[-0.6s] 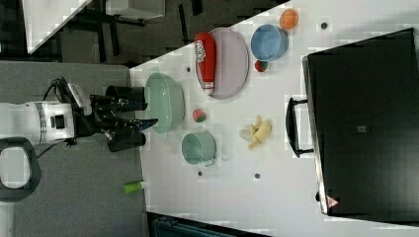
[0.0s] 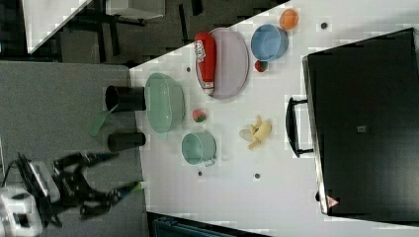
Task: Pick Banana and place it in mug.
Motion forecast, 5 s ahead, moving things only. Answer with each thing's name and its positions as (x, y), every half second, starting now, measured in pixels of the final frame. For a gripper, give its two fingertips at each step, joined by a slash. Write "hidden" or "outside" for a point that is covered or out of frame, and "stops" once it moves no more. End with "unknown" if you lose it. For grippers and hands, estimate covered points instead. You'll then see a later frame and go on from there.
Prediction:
yellow peeled toy banana: (257, 133) (257, 133) (257, 133) (259, 133) (260, 132) (240, 125) (216, 124) (177, 139) (138, 155) (159, 151) (180, 146)
black two-finger gripper: (119, 155)/(139, 183) (196, 145)/(212, 169) (235, 140)/(249, 159) (244, 139)/(257, 153) (254, 138)/(266, 147) (235, 133)/(246, 140) (212, 133)/(222, 139) (173, 149)/(182, 155) (134, 166)/(143, 171) (153, 159)/(162, 166) (172, 152)/(181, 160)

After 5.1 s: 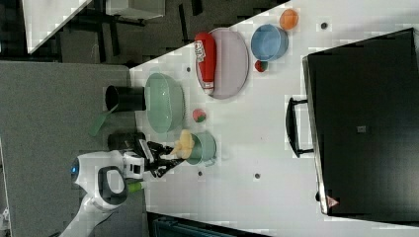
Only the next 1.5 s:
yellow peeled toy banana: (185, 145) (189, 146) (194, 147) (198, 148)
black two-finger gripper: (177, 150)/(185, 159) (158, 144)/(169, 160) (139, 138)/(153, 161) (121, 132)/(136, 162)

